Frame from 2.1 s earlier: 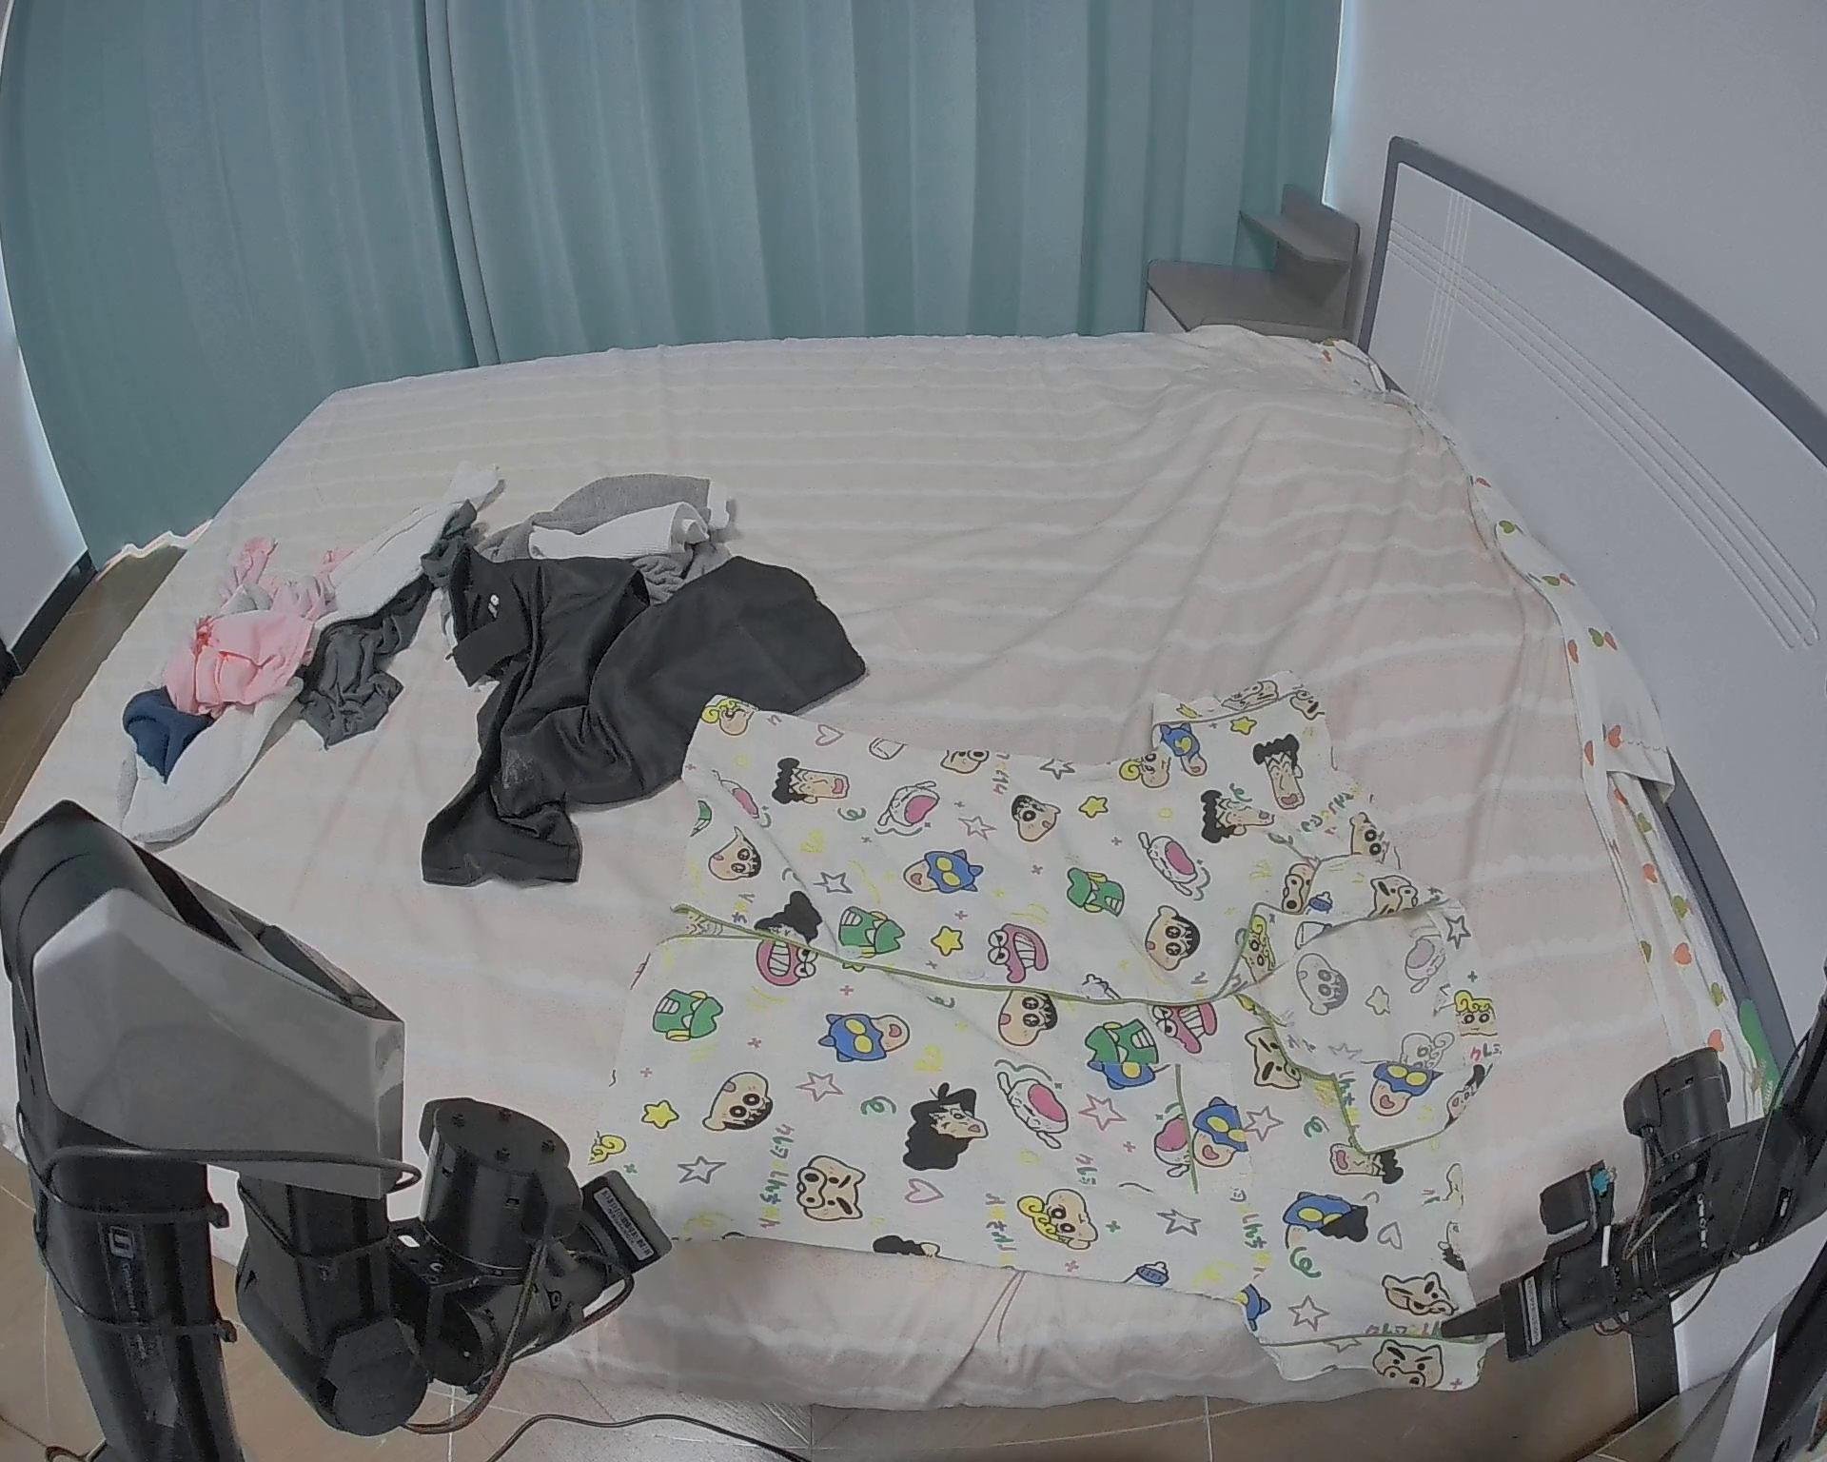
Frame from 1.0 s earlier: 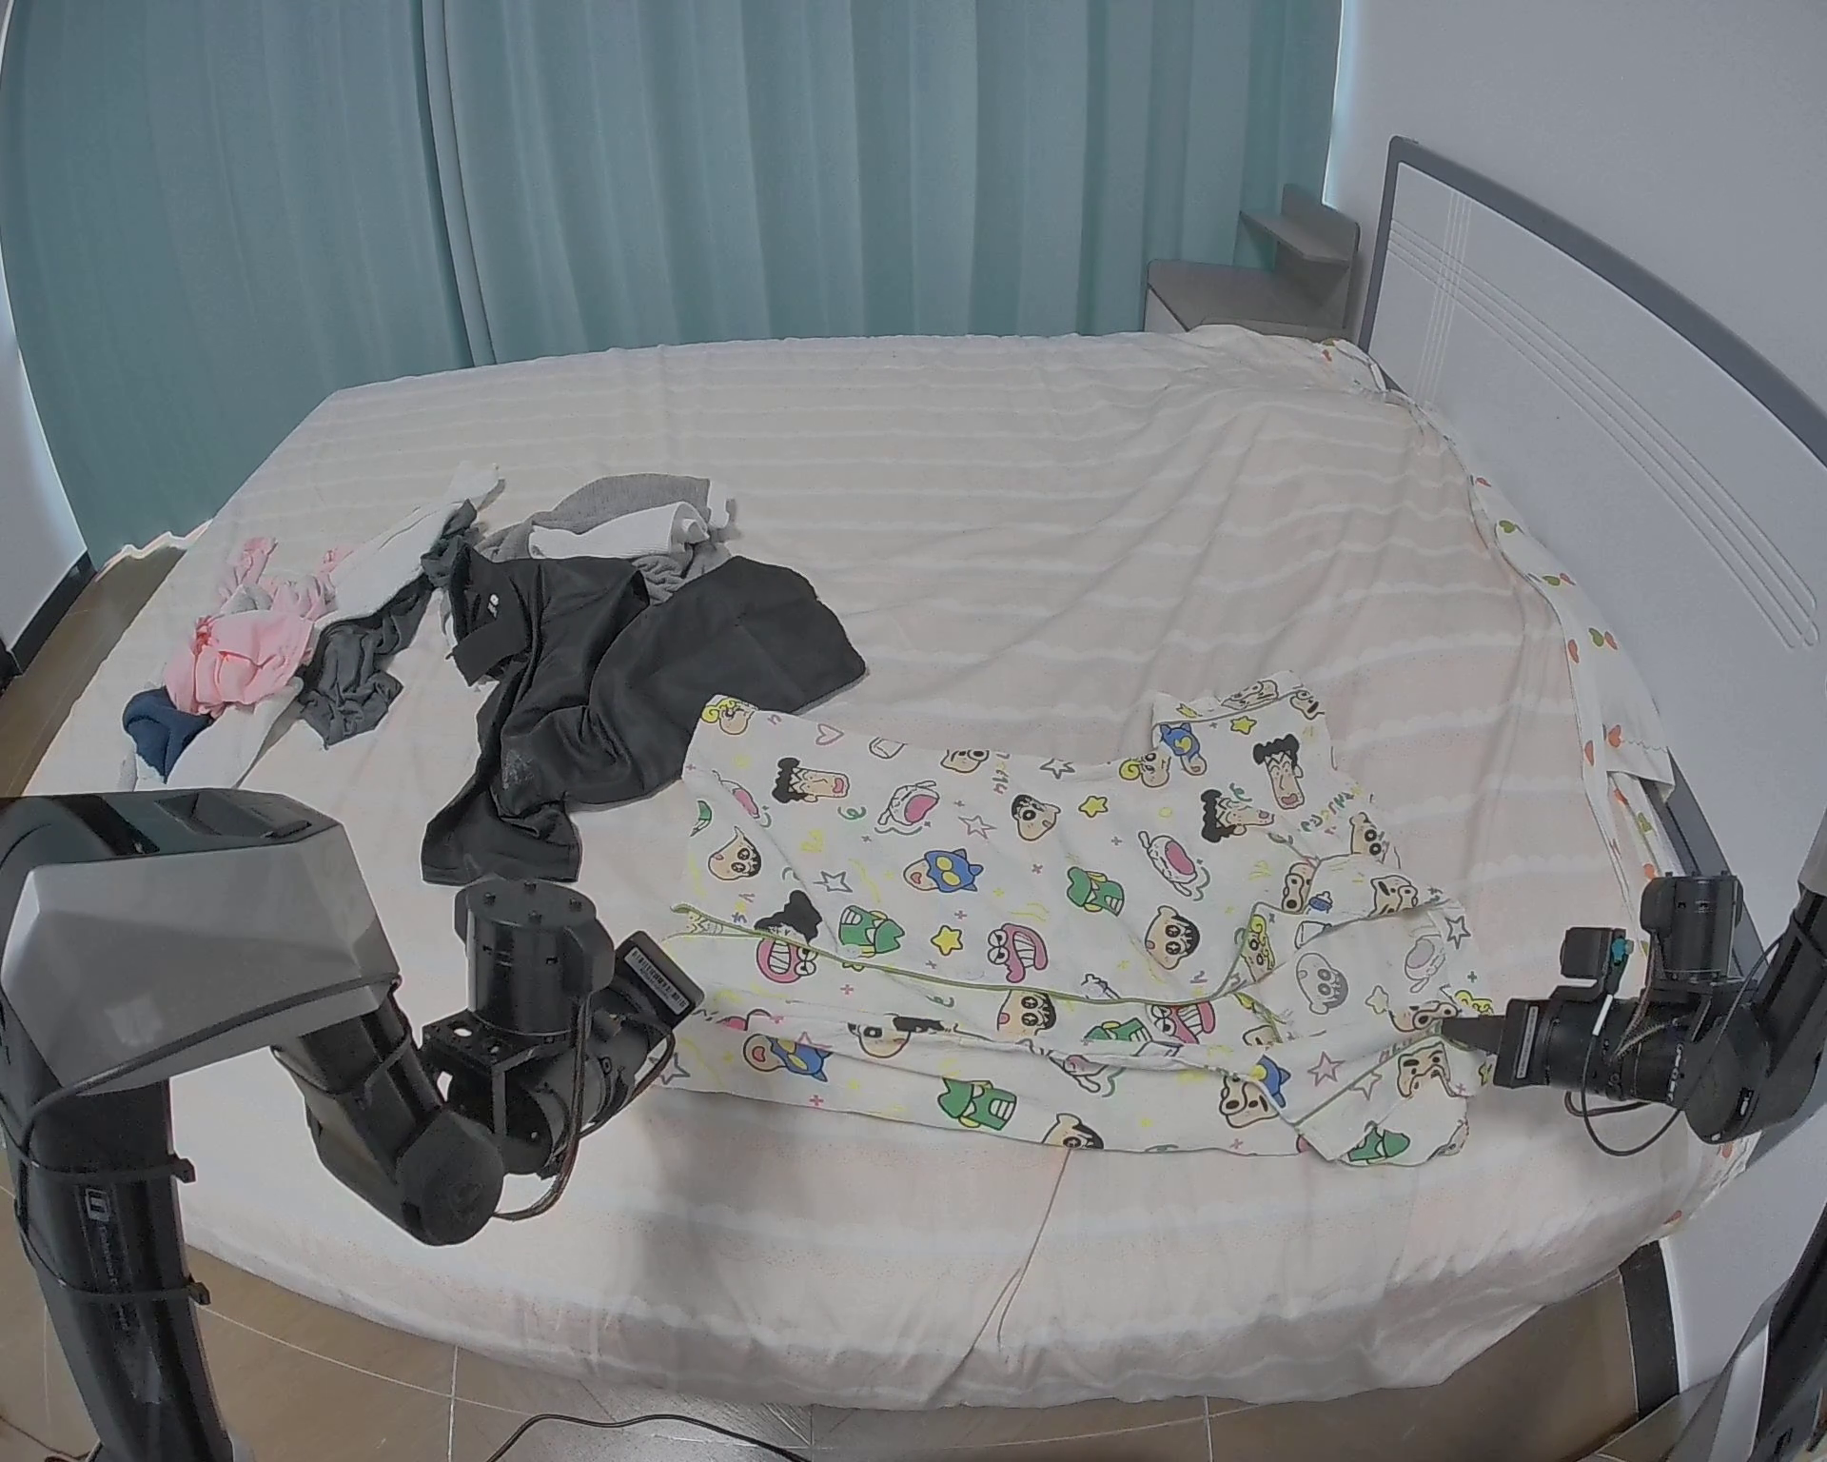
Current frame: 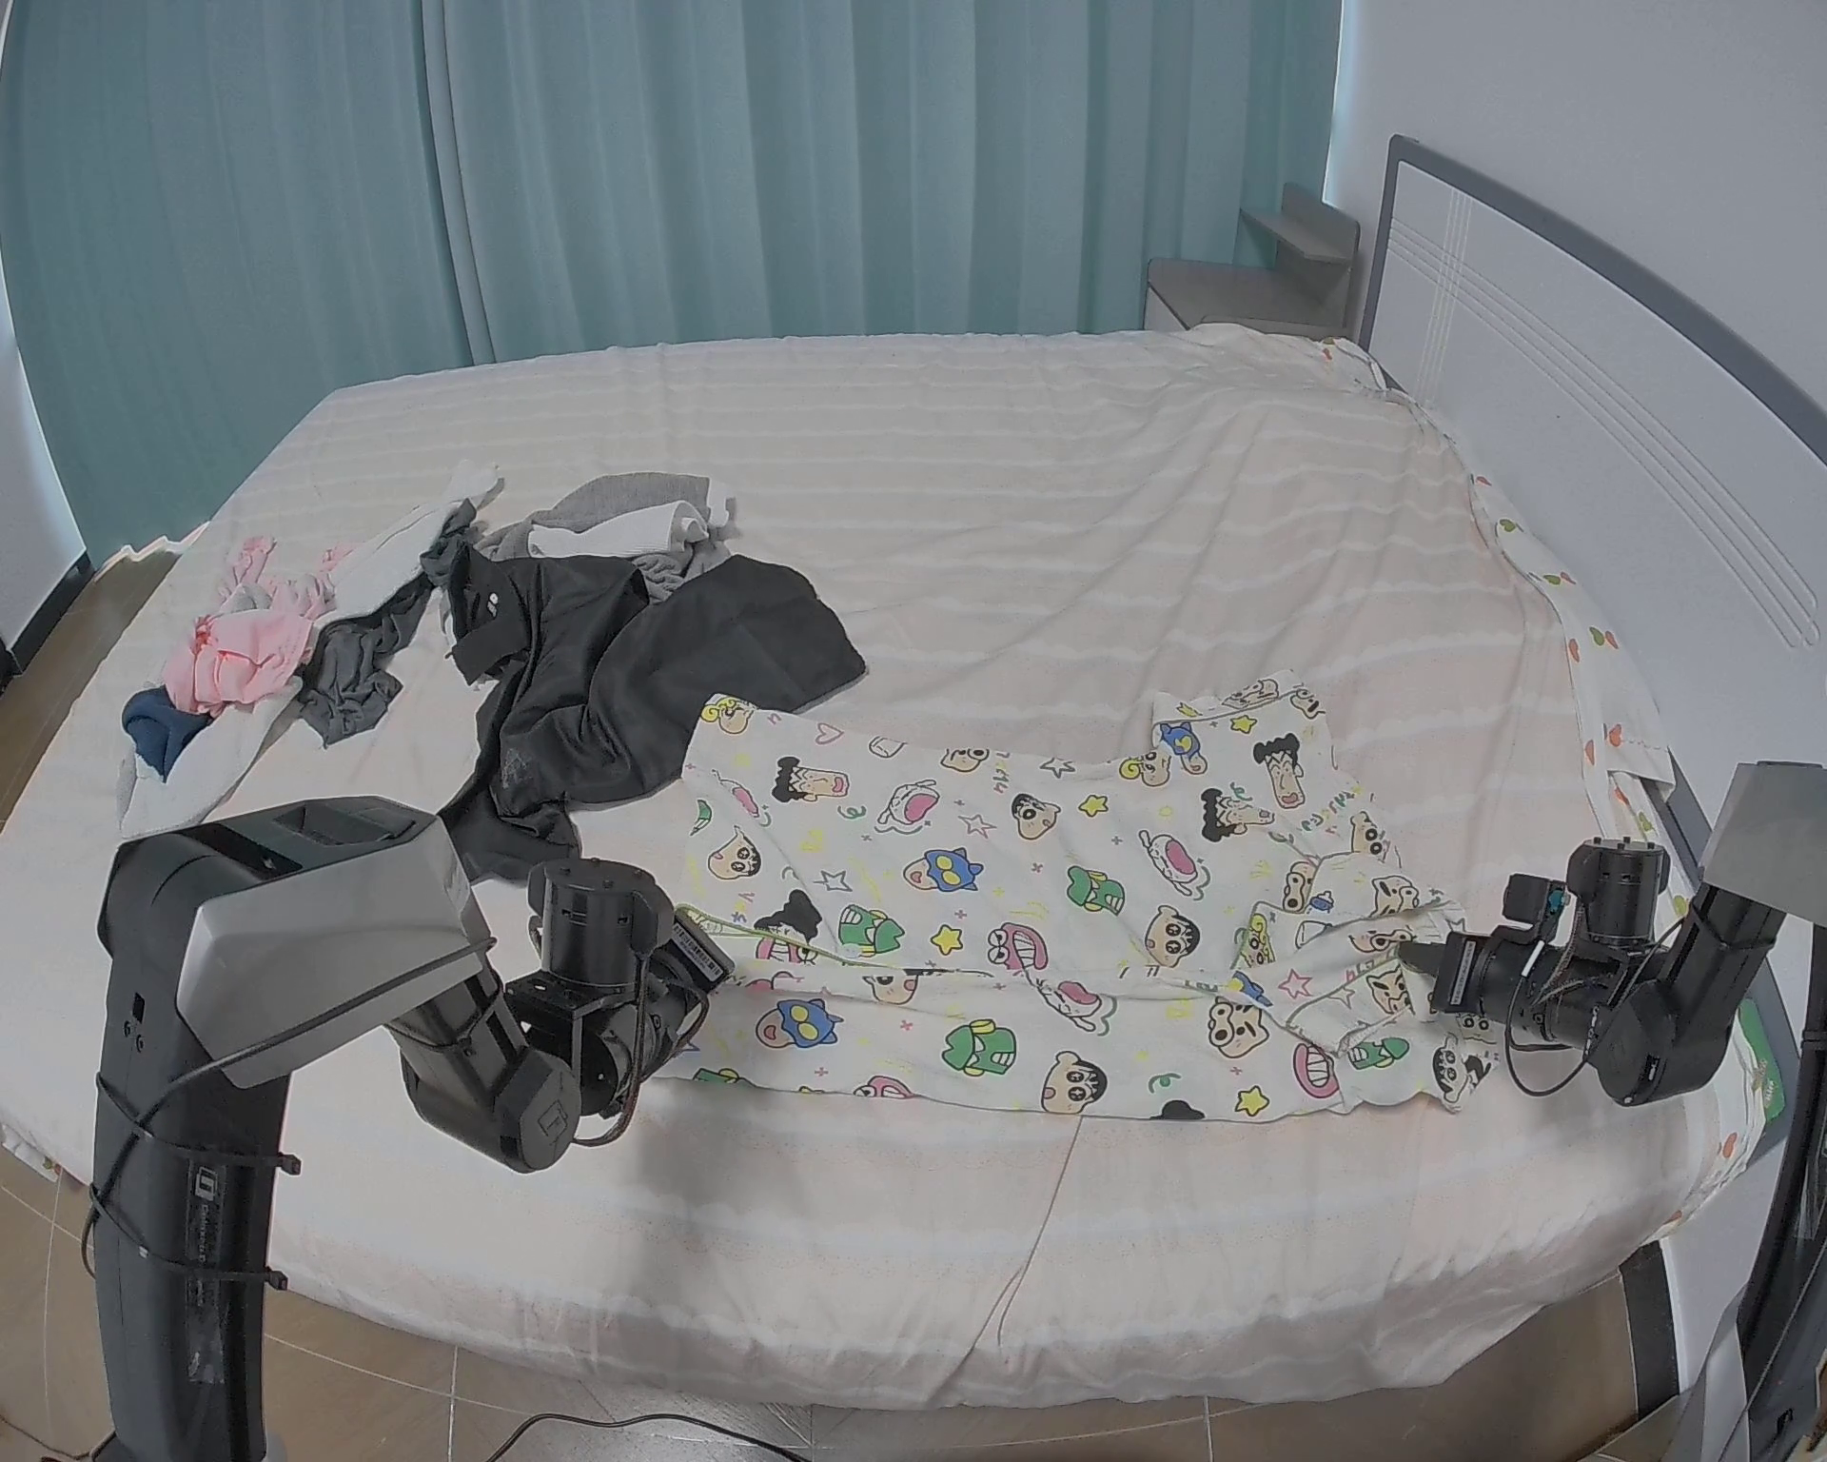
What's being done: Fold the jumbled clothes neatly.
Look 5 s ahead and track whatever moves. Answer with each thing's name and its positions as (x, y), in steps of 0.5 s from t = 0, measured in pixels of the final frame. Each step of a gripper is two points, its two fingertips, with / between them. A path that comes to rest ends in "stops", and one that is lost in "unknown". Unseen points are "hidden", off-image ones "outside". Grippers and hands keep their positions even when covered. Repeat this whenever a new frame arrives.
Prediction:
robot's left gripper: (680, 952)/(689, 943) (616, 974)/(698, 889) (546, 958)/(627, 863) (529, 1049)/(577, 918) (519, 1075)/(566, 945) (518, 1079)/(563, 952) (513, 1080)/(559, 952) (512, 1084)/(558, 957) (514, 1089)/(561, 962) (518, 1098)/(566, 973) (520, 1102)/(569, 977)
robot's right gripper: (1405, 932)/(1409, 933) (1381, 898)/(1456, 915) (1388, 927)/(1455, 976) (1320, 969)/(1380, 1054) (1294, 954)/(1350, 1045) (1317, 1009)/(1320, 1014) (1315, 1024)/(1318, 1028) (1283, 1064)/(1287, 1068) (1268, 1085)/(1278, 1095) (1272, 1031)/(1352, 1109) (1367, 982)/(1454, 1025)

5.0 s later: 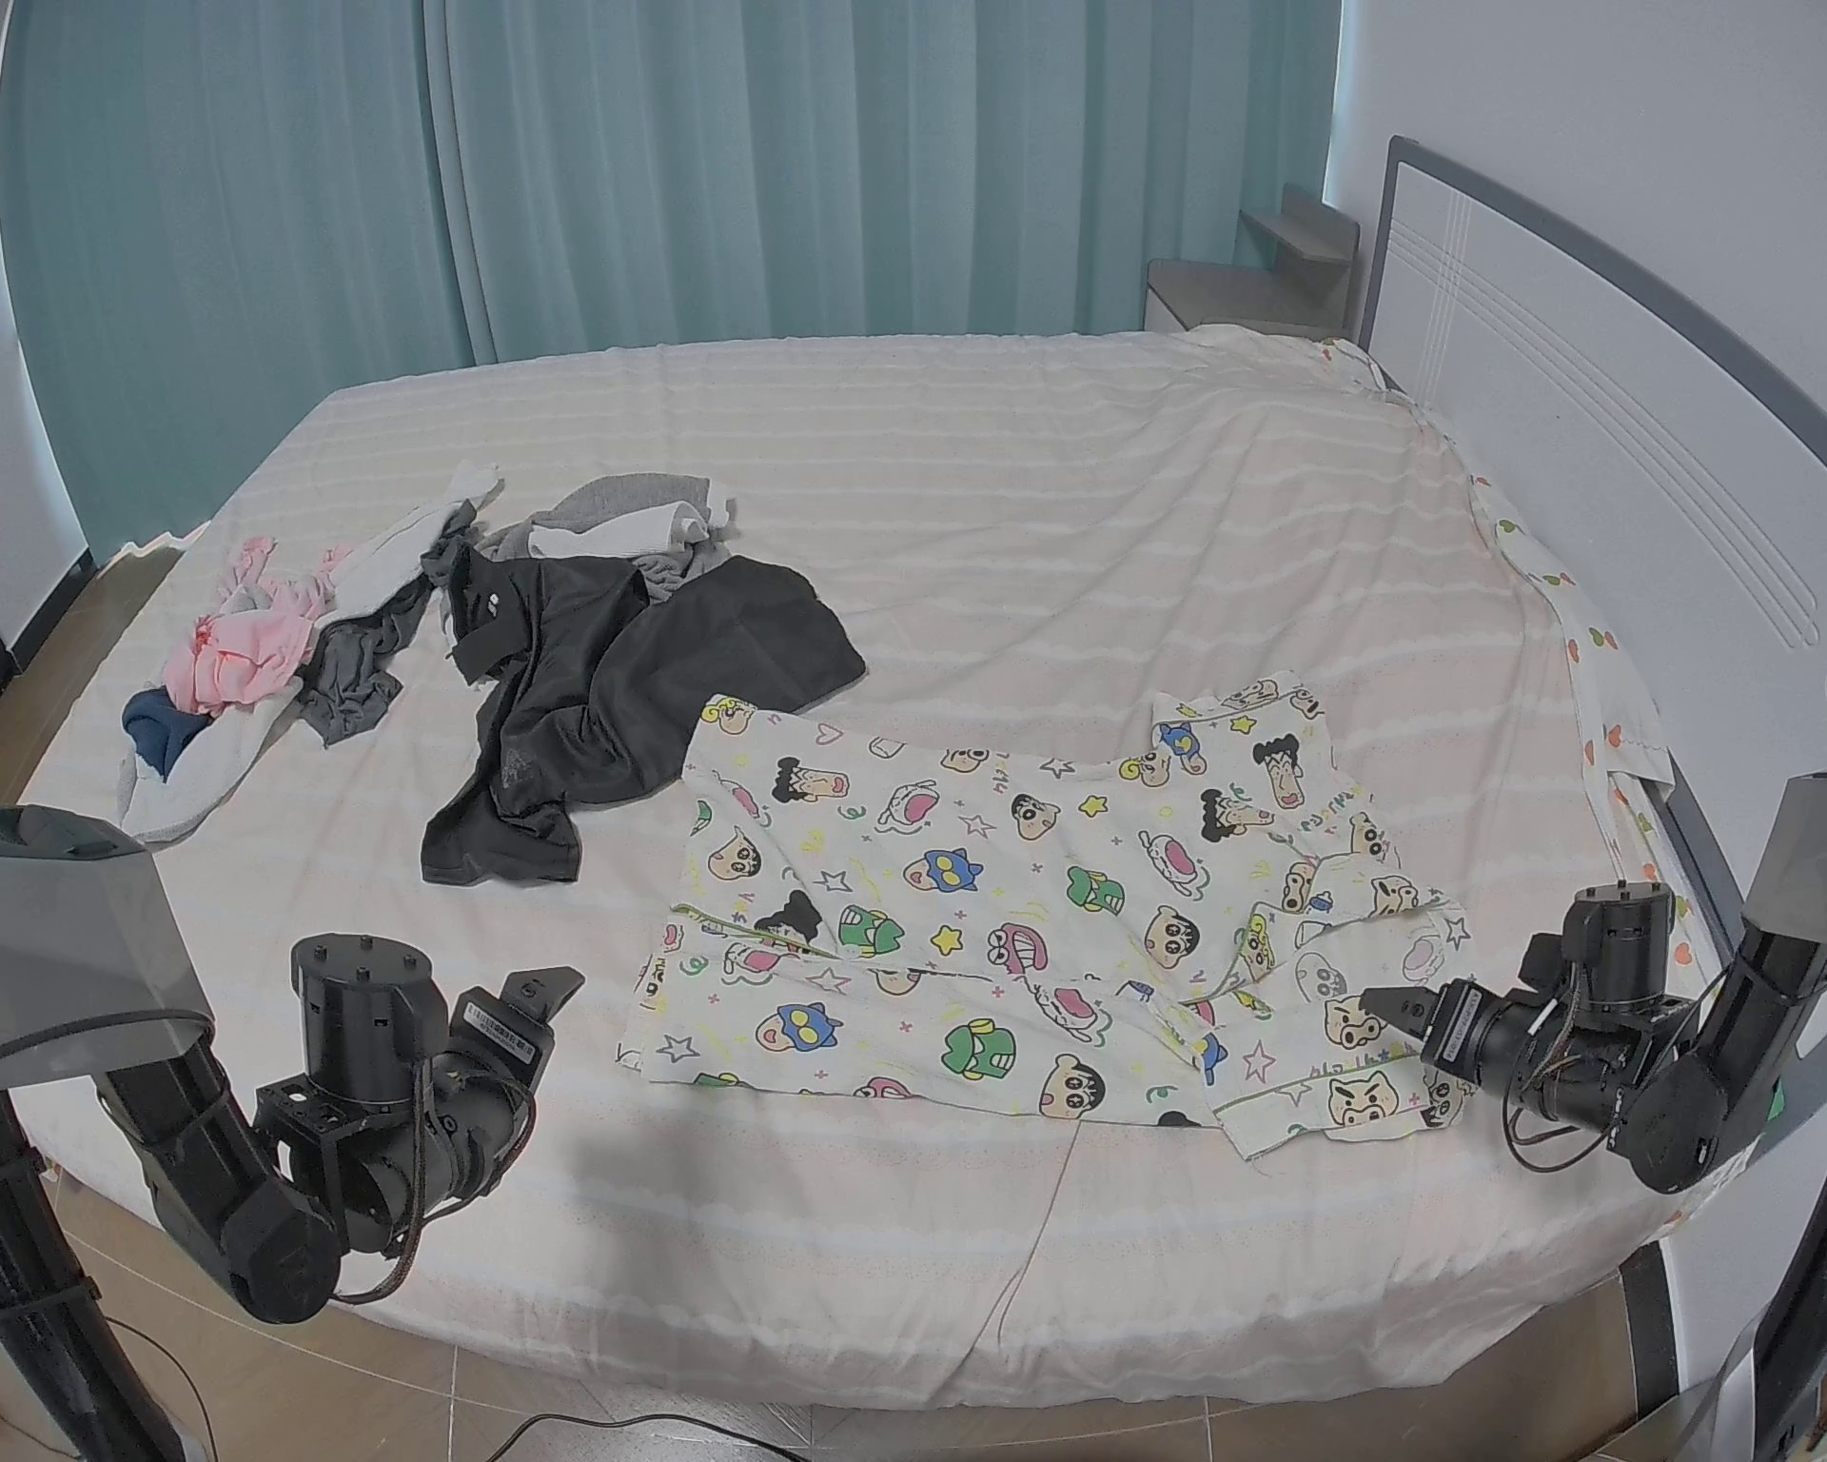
white cartoon-print pajama shirt: (1062, 928) (1062, 928) (1062, 928) (1062, 925) (1062, 925) (1062, 925) (1062, 934) (1064, 978) (1051, 1008) (1018, 1015) (984, 1022)
robot's left gripper: (520, 1102)/(569, 977) (521, 1105)/(570, 981) (523, 1089)/(569, 966) (524, 1098)/(570, 978) (537, 1107)/(585, 989) (613, 1123)/(680, 1015) (639, 1118)/(723, 1025) (643, 1129)/(733, 1041) (651, 1146)/(744, 1062) (640, 1185)/(733, 1101) (573, 1229)/(648, 1132)
robot's right gripper: (1367, 982)/(1454, 1025) (1331, 969)/(1416, 1010) (1375, 992)/(1379, 994) (1412, 981)/(1415, 984) (1411, 994)/(1421, 1000) (1424, 929)/(1504, 978) (1502, 901)/(1577, 951) (1571, 873)/(1638, 924) stops

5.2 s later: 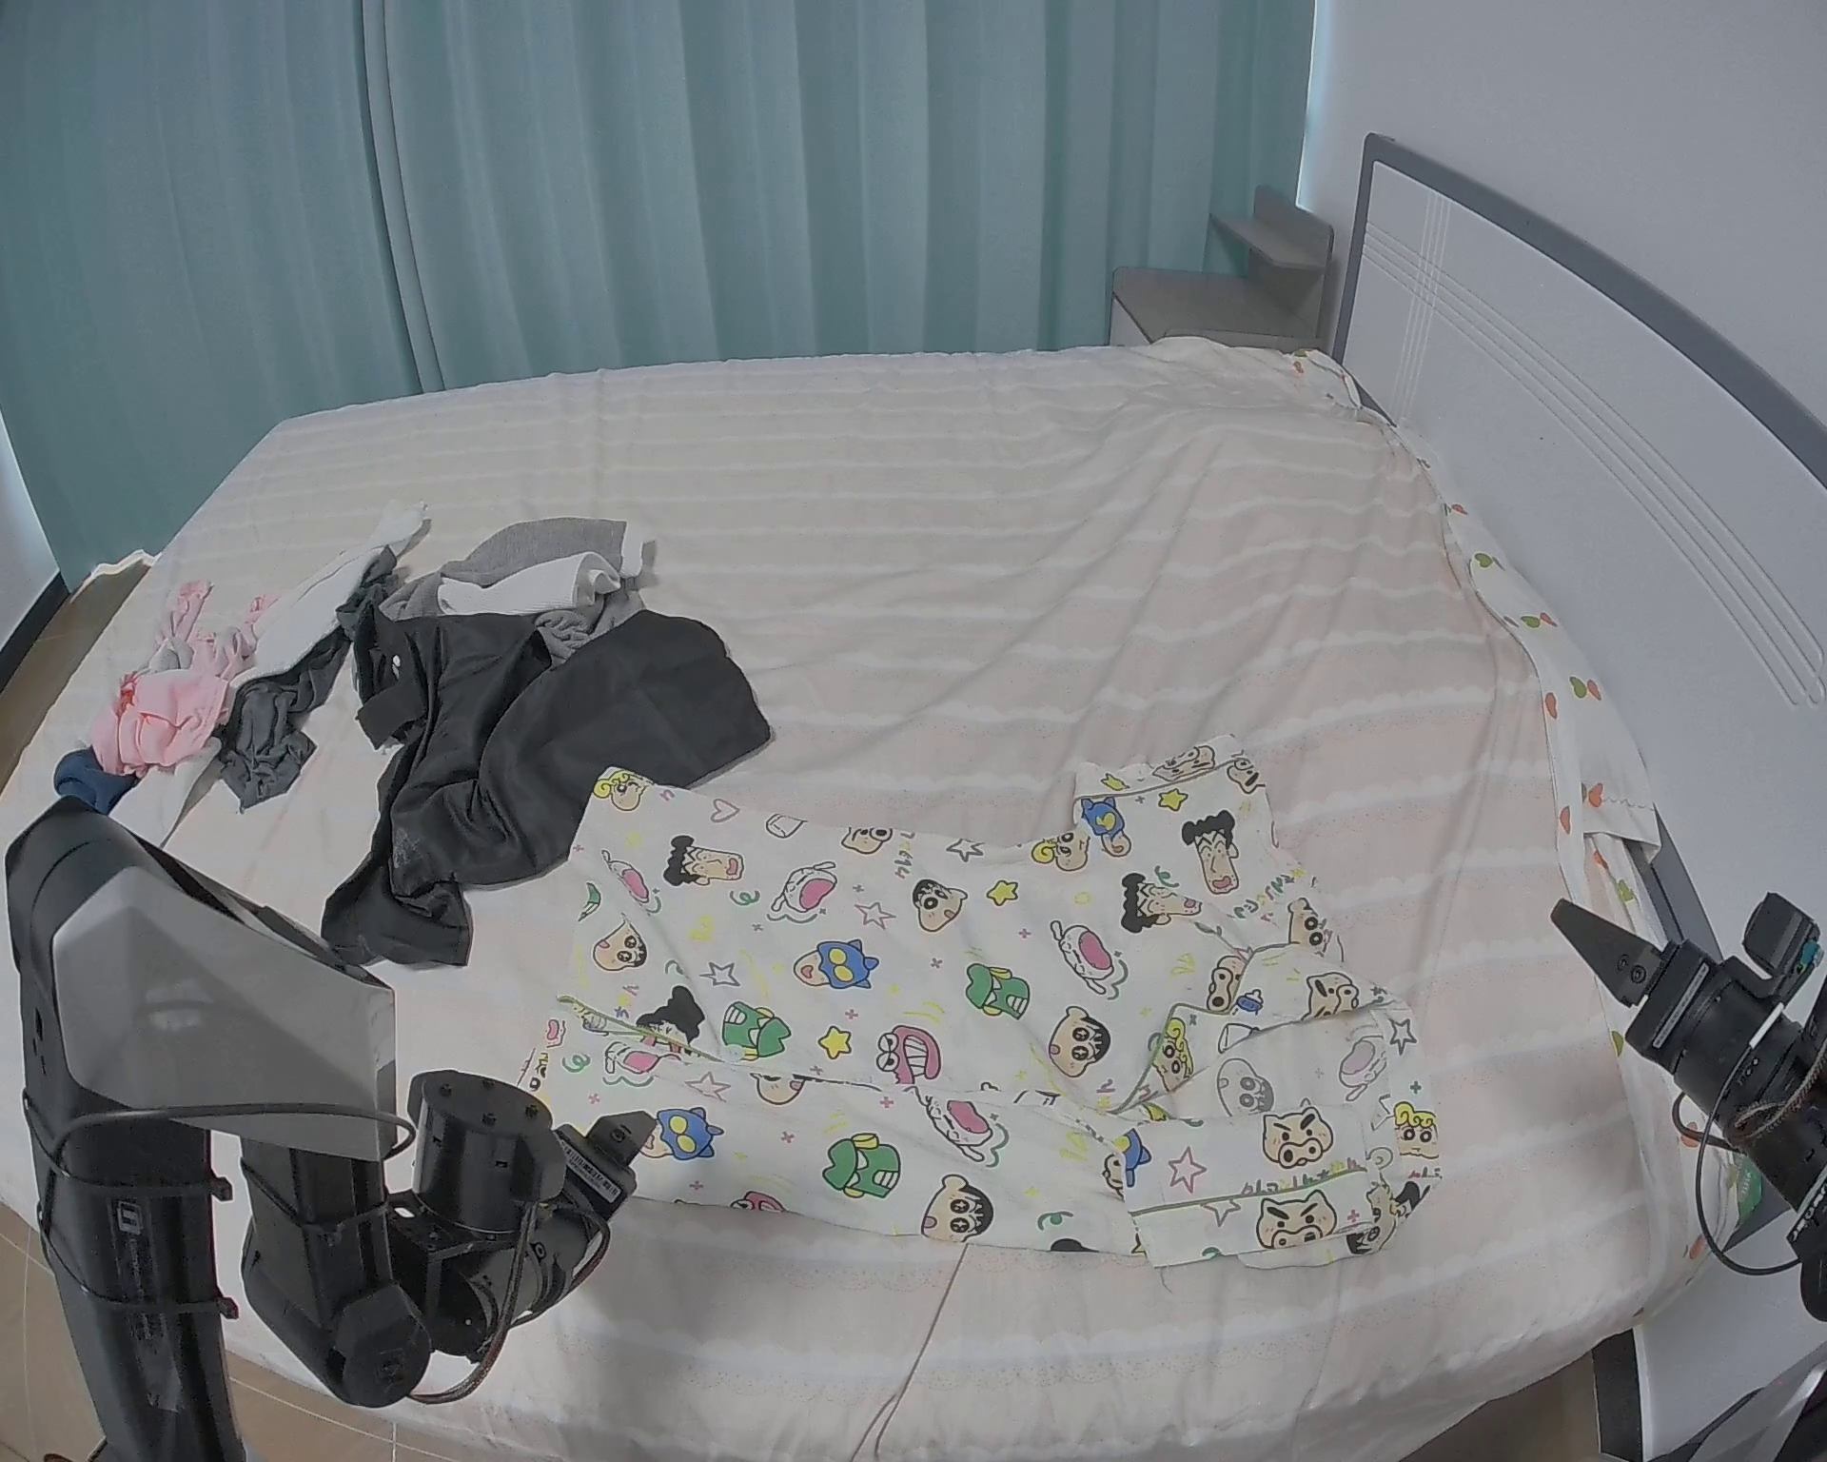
white cartoon-print pajama shirt: (971, 1025) (971, 1025) (971, 1025) (971, 1025) (971, 1025) (971, 1025) (971, 1026) (971, 1027) (971, 1034) (972, 1053) (975, 1078)
robot's left gripper: (569, 1217)/(642, 1120) (565, 1196)/(638, 1102) (562, 1159)/(630, 1063) (576, 1120)/(594, 1096) (564, 1088)/(567, 1083) (554, 1108)/(556, 1104) (553, 1109)/(556, 1105) (553, 1112)/(556, 1107) (561, 1151)/(565, 1147) (531, 1218)/(535, 1214) (520, 1246)/(524, 1242)
robot's right gripper: (1568, 892)/(1632, 940) (1522, 926)/(1591, 964) (1507, 942)/(1579, 978) (1474, 979)/(1544, 1026) (1394, 1093)/(1468, 1161) (1332, 1156)/(1417, 1212) (1302, 1143)/(1392, 1196) (1326, 1151)/(1353, 1166) (1342, 1164)/(1350, 1168) (1355, 1184)/(1363, 1187) (1373, 1216)/(1380, 1219)

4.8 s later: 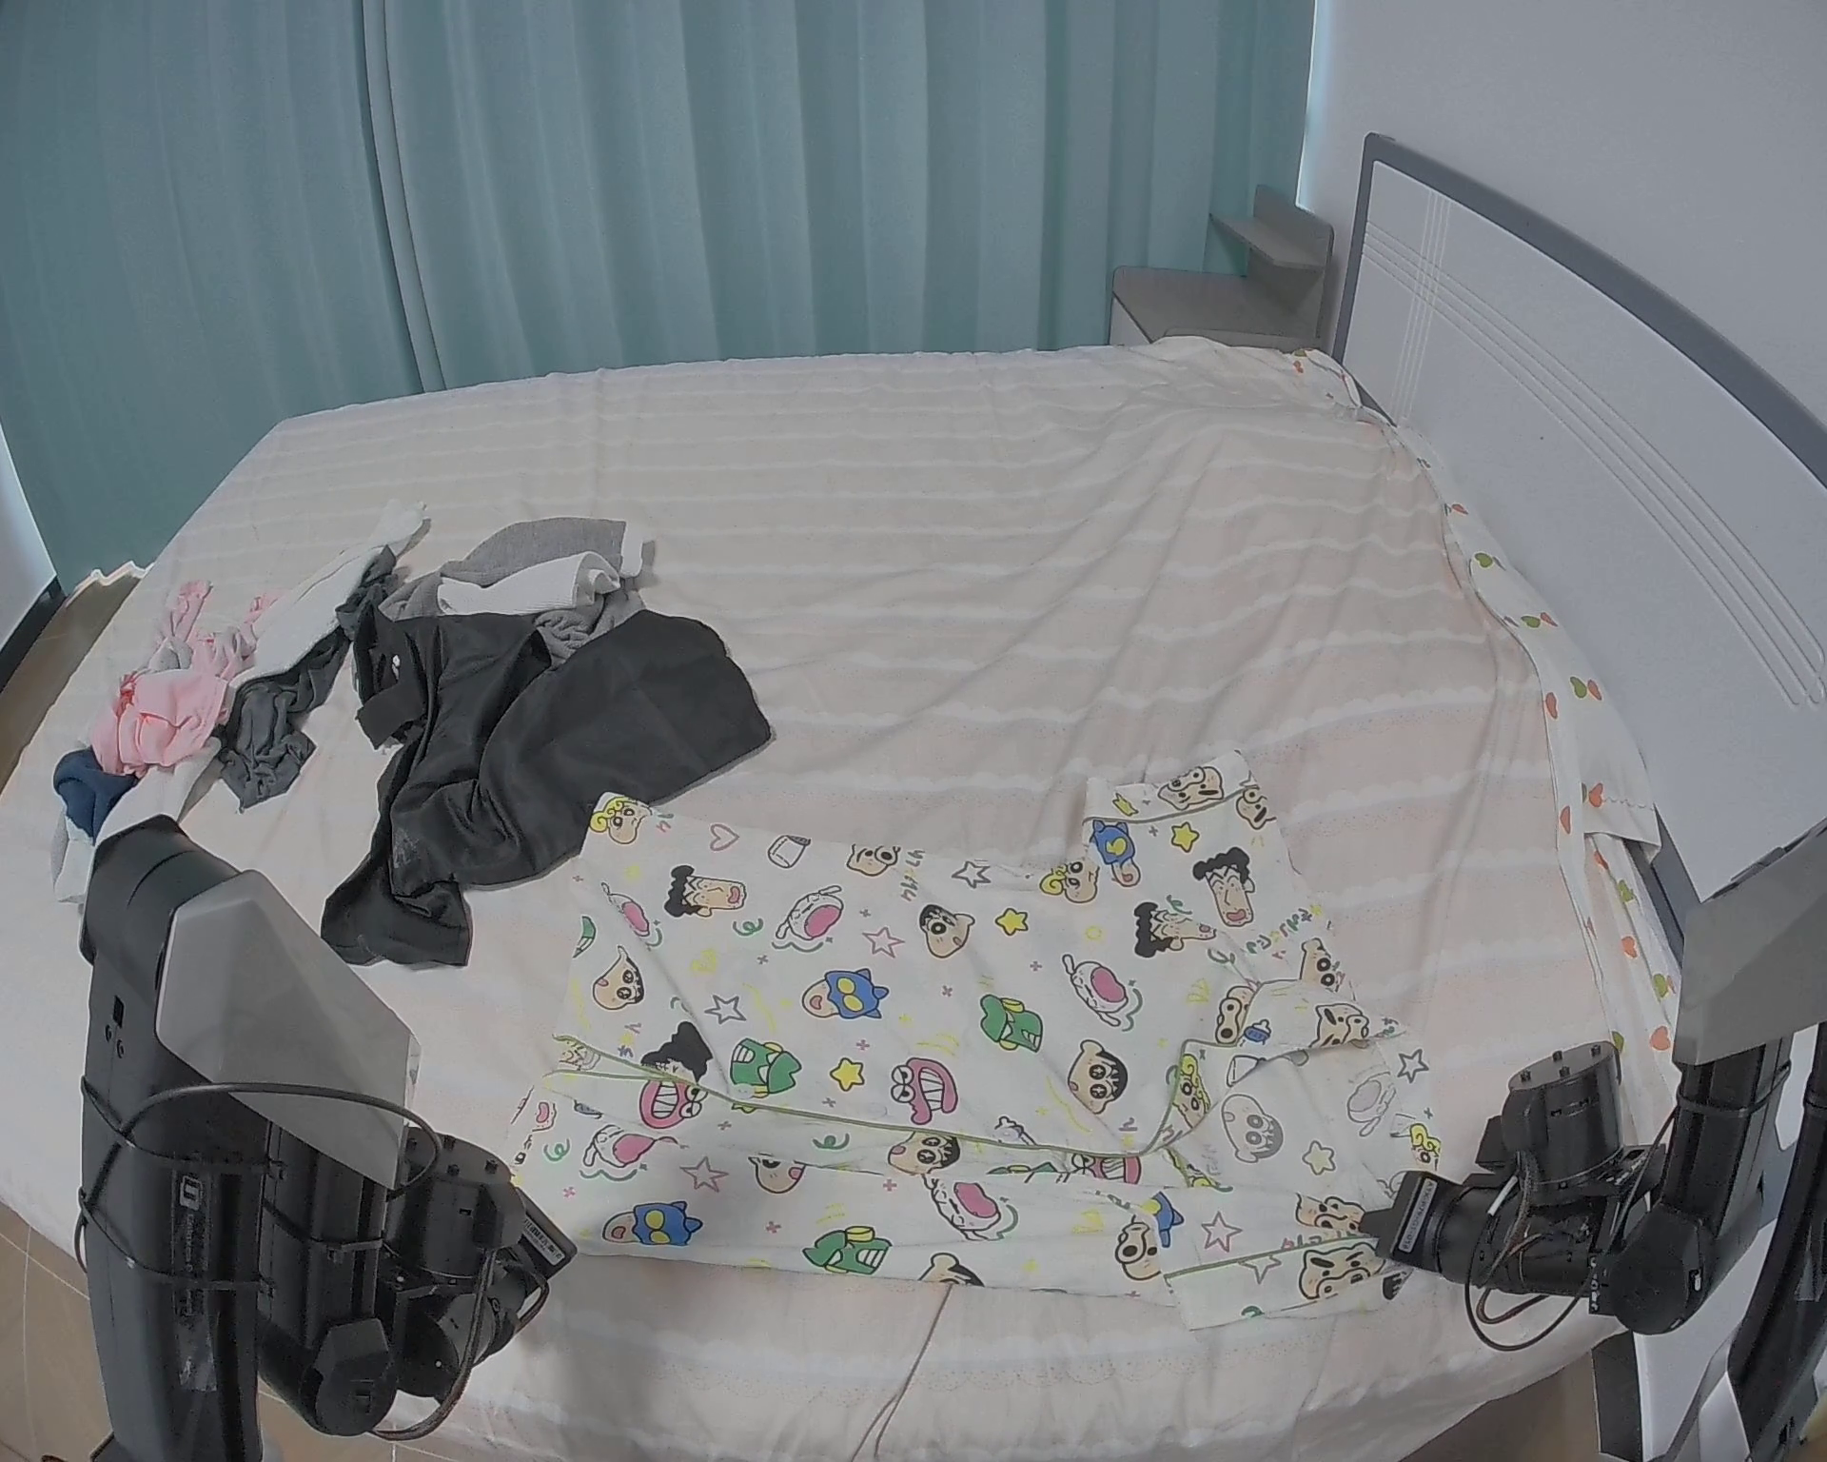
white cartoon-print pajama shirt: (973, 1068) (976, 1094) stops
robot's left gripper: (522, 1232)/(526, 1228) (517, 1275)/(521, 1272) (525, 1276)/(529, 1273) (480, 1276)/(569, 1201) (421, 1147)/(517, 1075) (453, 921)/(562, 880) (546, 855)/(645, 828) (564, 883)/(650, 853) (595, 872)/(671, 829) (641, 861)/(645, 858) (598, 835)/(602, 832)
robot's right gripper: (1366, 1207)/(1374, 1210) (1382, 1224)/(1390, 1226) (1385, 1246)/(1398, 1249) (1351, 1207)/(1449, 1229) (1384, 1178)/(1484, 1197) (1417, 1106)/(1516, 1124) (1423, 1084)/(1521, 1104) (1409, 1090)/(1511, 1109) (1389, 1085)/(1496, 1101) (1383, 990)/(1488, 1015) (1309, 868)/(1409, 877)

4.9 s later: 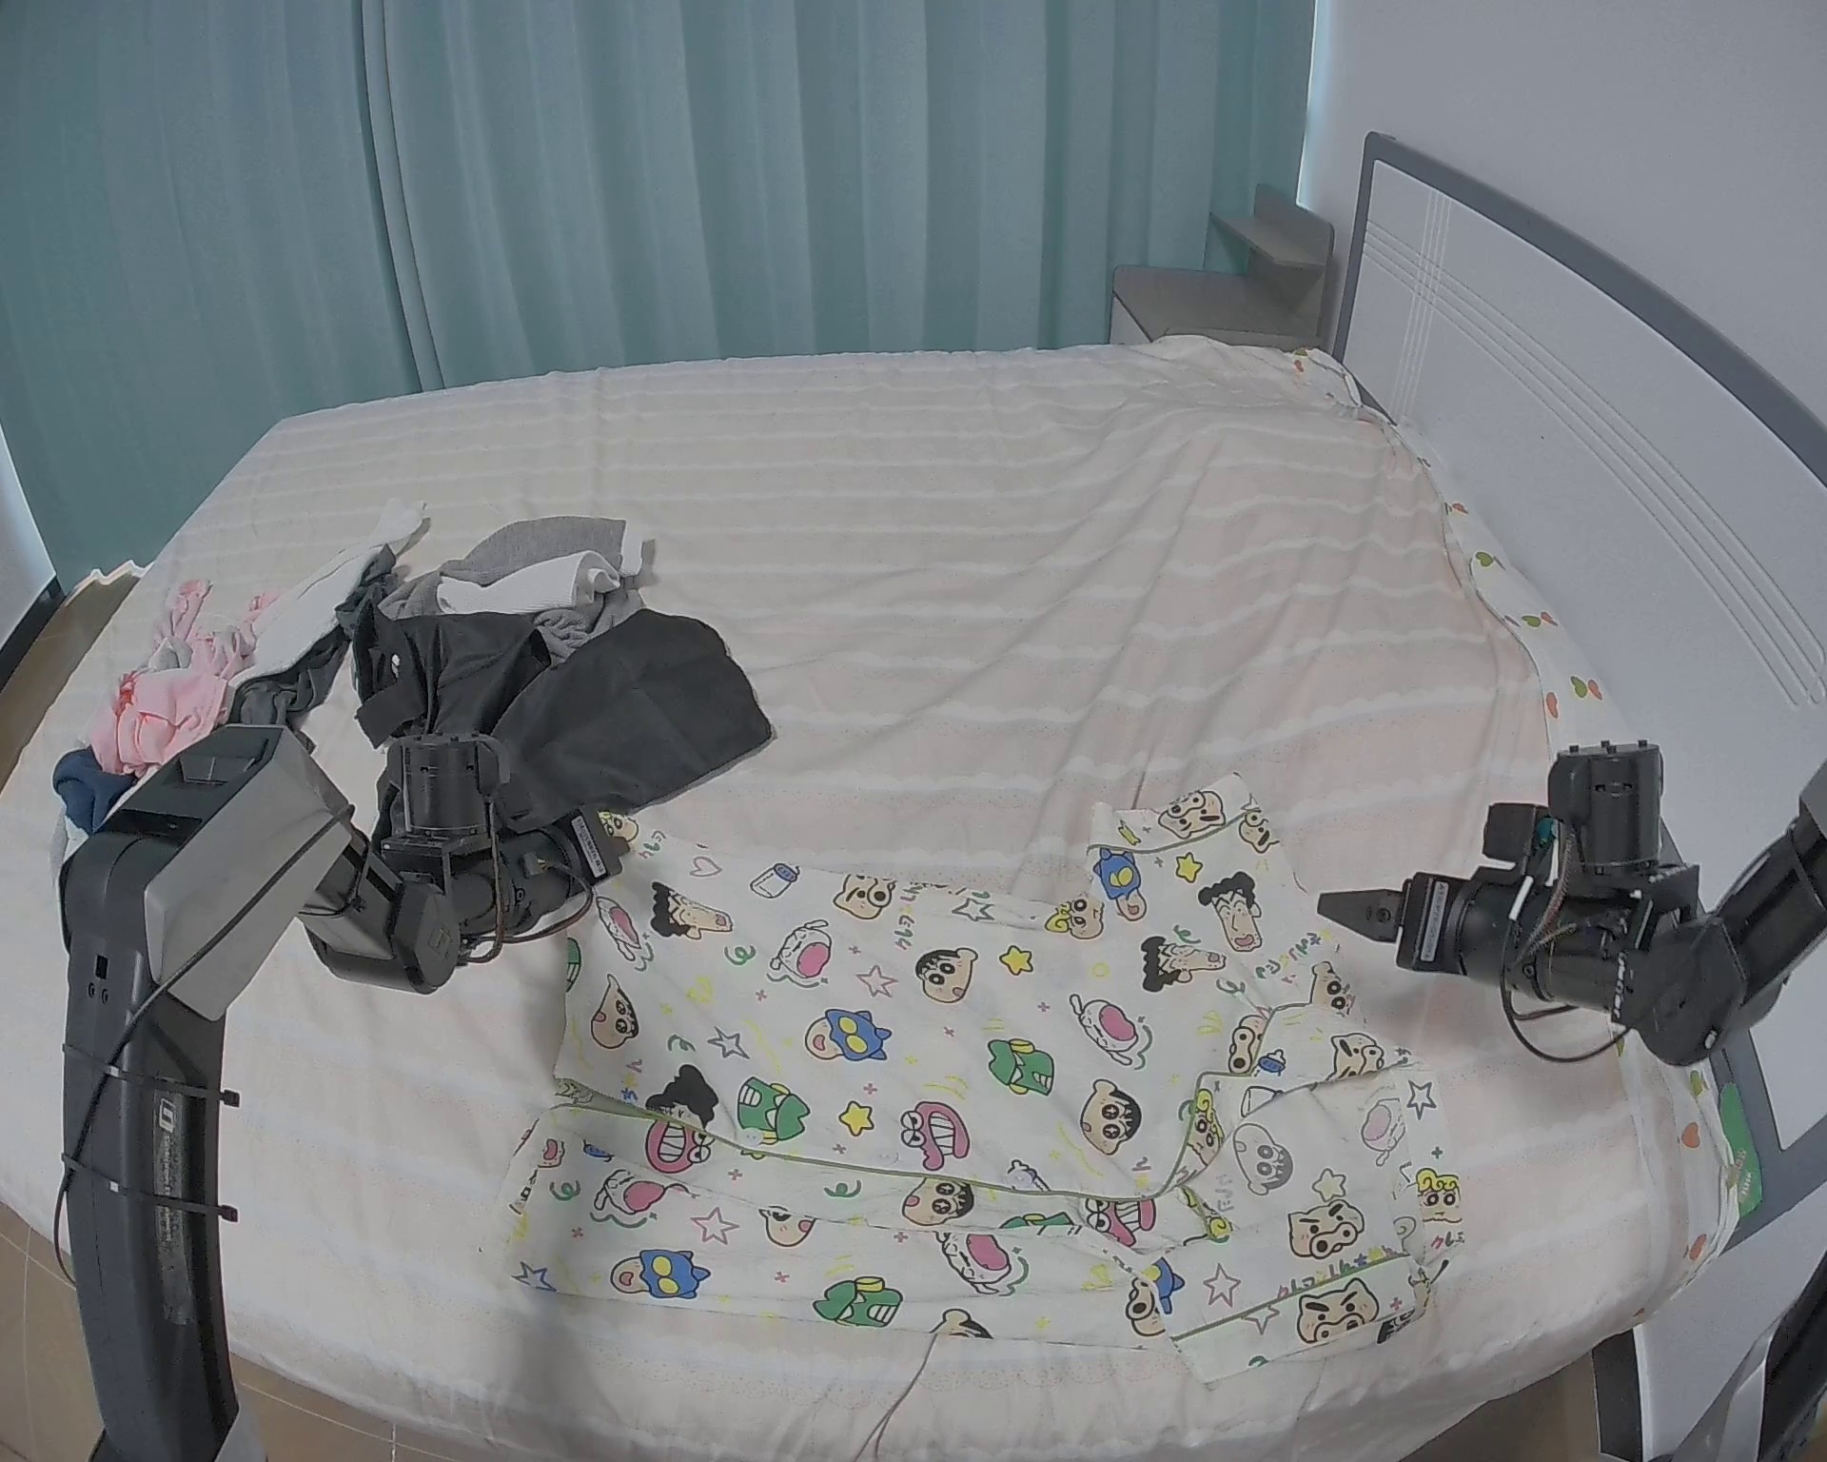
white cartoon-print pajama shirt: (976, 1105) (973, 1105) (973, 1105) (973, 1105) (973, 1108) (973, 1120) (973, 1132) (975, 1150) (978, 1173) (979, 1186) (979, 1188)
robot's left gripper: (609, 841)/(613, 838) (577, 837)/(581, 834) (576, 843)/(580, 841) (586, 845)/(591, 842) (580, 841)/(585, 838) (569, 840)/(574, 837) (562, 858)/(567, 856) (548, 942)/(553, 941) (561, 1016)/(566, 1014) (570, 1087)/(575, 1086) (563, 1099)/(583, 1095)
robot's right gripper: (1323, 886)/(1423, 900) (1252, 863)/(1345, 859) (1209, 868)/(1298, 863) (1197, 872)/(1279, 864) (1244, 861)/(1248, 861) (1272, 862)/(1275, 862) (1315, 903)/(1317, 903) (1360, 1031)/(1363, 1030) (1359, 1136)/(1361, 1135) (1356, 1173)/(1358, 1172) (1349, 1188)/(1354, 1185)

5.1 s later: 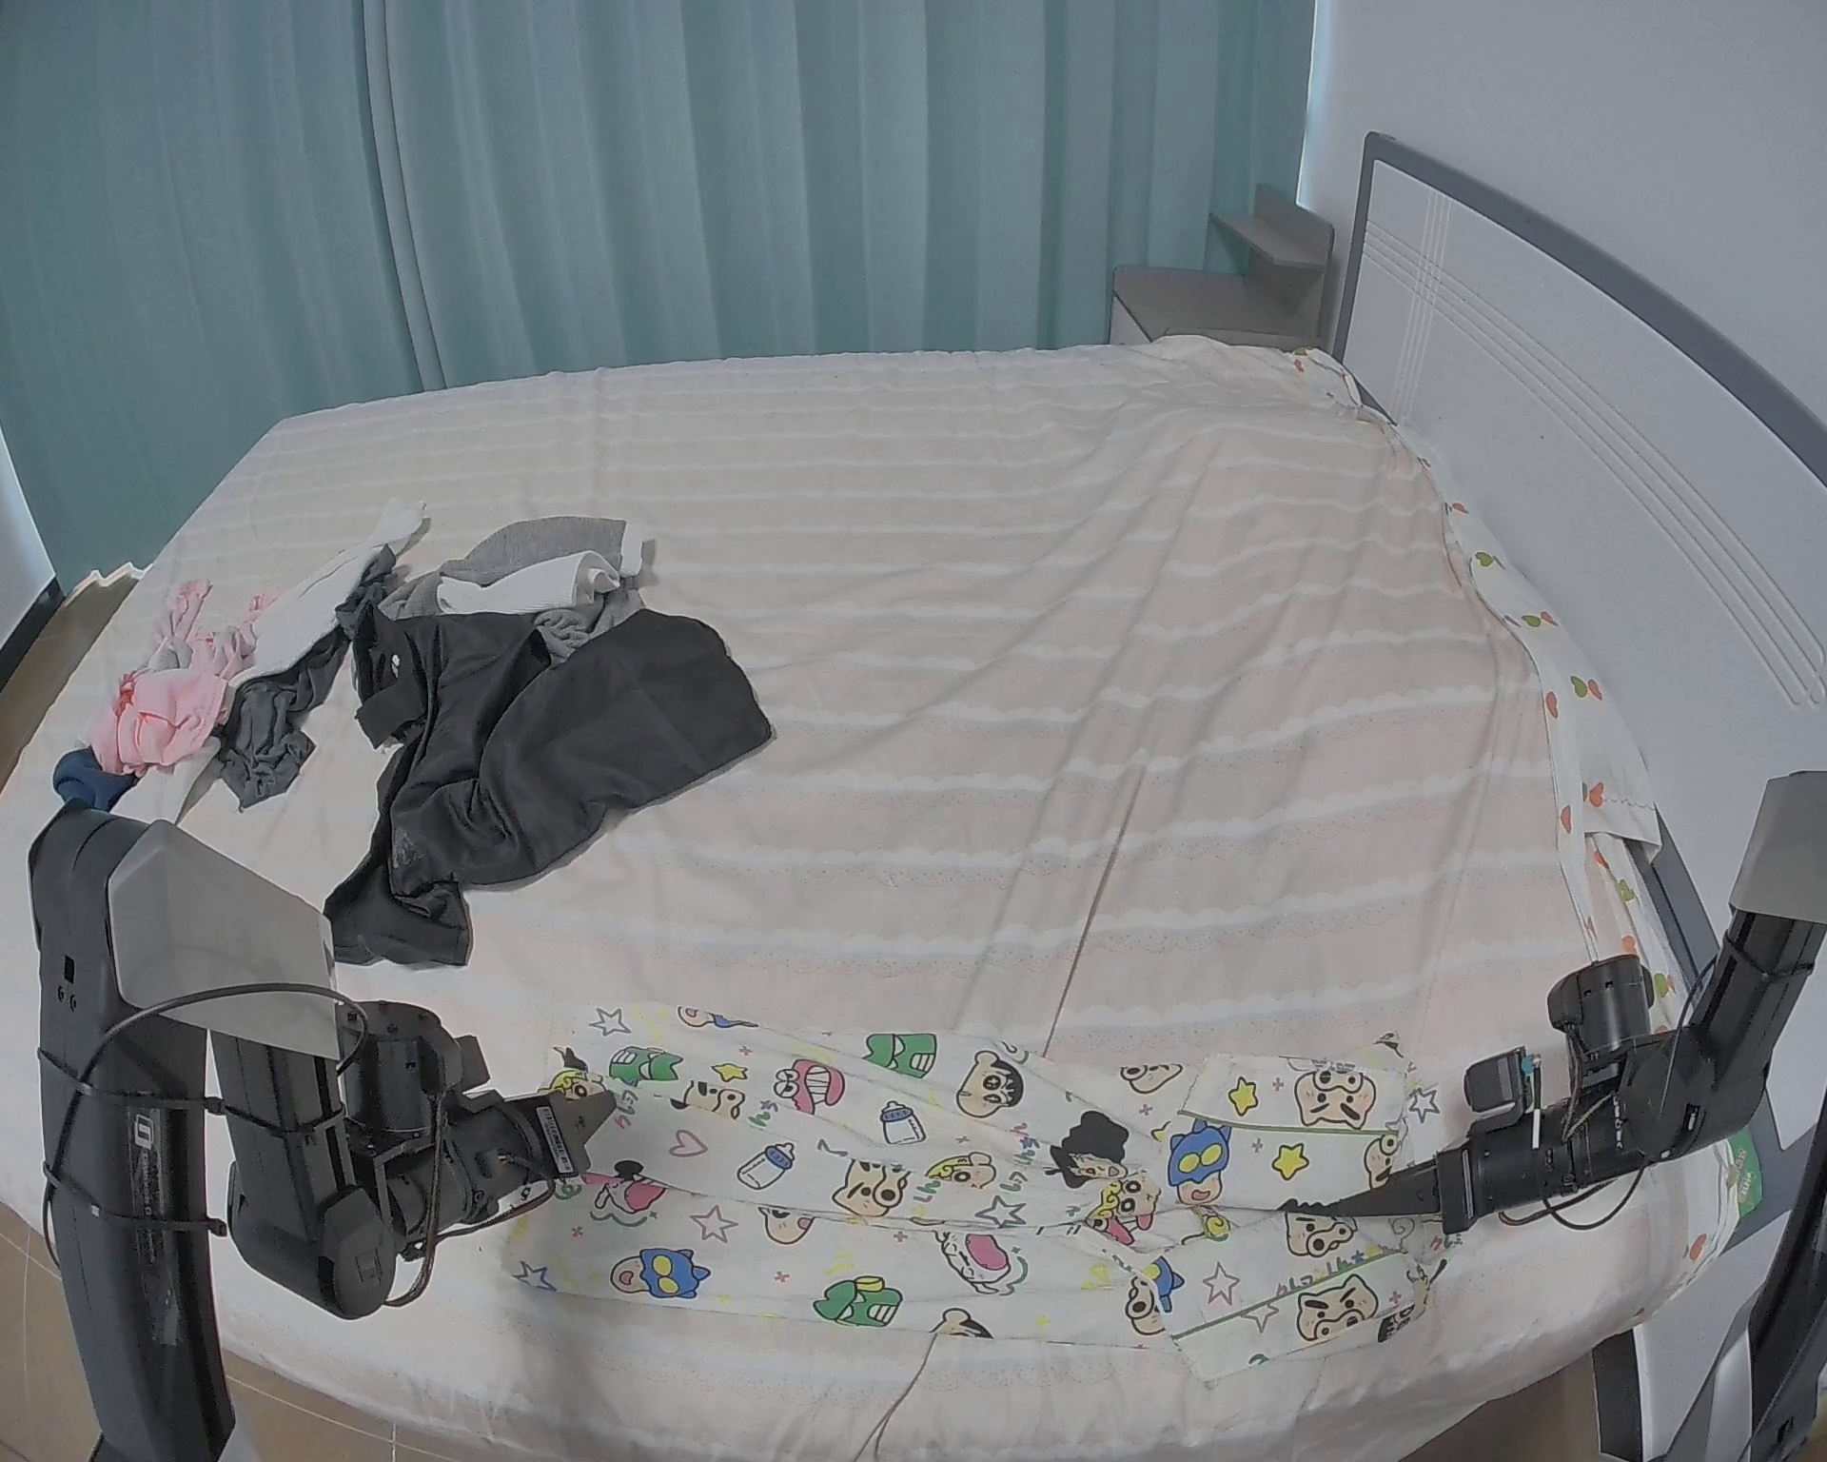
robot's left gripper: (543, 1103)/(603, 1092) (493, 1083)/(592, 1046) (440, 995)/(491, 891) (453, 1011)/(505, 906) (456, 1018)/(508, 913) stops
robot's right gripper: (1341, 1192)/(1361, 1179) (1371, 1145)/(1428, 1112) (1386, 1065)/(1444, 1030) (1345, 1068)/(1406, 1038) (1357, 1054)/(1360, 1053) (1354, 1031)/(1357, 1029) (1321, 1067)/(1388, 1026) (1322, 1094)/(1390, 1045) (1300, 1102)/(1360, 1052) (1335, 1062)/(1338, 1060) (1336, 1037)/(1340, 1034)

